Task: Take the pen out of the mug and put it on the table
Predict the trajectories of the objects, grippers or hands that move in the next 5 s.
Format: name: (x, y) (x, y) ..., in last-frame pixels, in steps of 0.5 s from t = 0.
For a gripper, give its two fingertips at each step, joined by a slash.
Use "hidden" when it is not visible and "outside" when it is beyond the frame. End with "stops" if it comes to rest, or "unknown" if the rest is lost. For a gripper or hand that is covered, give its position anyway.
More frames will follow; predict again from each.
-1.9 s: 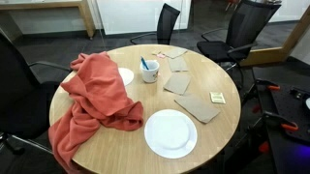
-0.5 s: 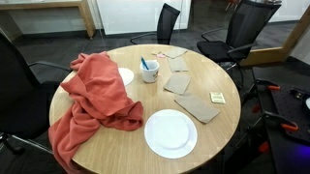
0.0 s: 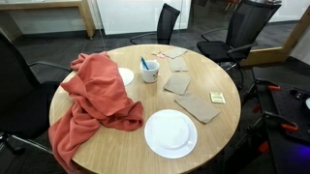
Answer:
gripper: (211, 1)/(201, 4) (190, 15)/(178, 19) (183, 23)/(170, 28) (183, 24)/(170, 29) (176, 33)/(163, 39) (167, 39)/(154, 45) (160, 43)/(148, 50) (156, 47)/(144, 54) (154, 51)/(142, 58) (151, 52)/(139, 59) (148, 53)/(137, 61)

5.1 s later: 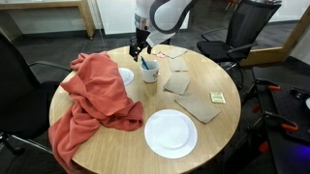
teal pen: (148, 67) (148, 68) (147, 64) (145, 59) (146, 48) (159, 38) (178, 37) (195, 43) (201, 50) (201, 58) (197, 67)
gripper: (148, 54)/(136, 61) (144, 57)/(138, 61) (142, 59)/(140, 60) (139, 52)/(137, 53) (139, 36)/(137, 36) (152, 24)/(149, 25) (175, 24)/(172, 25) (190, 34)/(188, 35) (198, 40)/(196, 41) (194, 53)/(192, 54) (191, 59)/(189, 60)

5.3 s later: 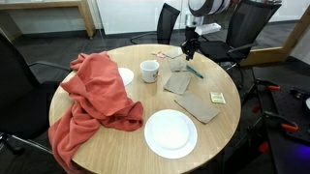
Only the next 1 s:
gripper: (191, 59)/(188, 60) (191, 53)/(183, 56) (197, 43)/(187, 47)

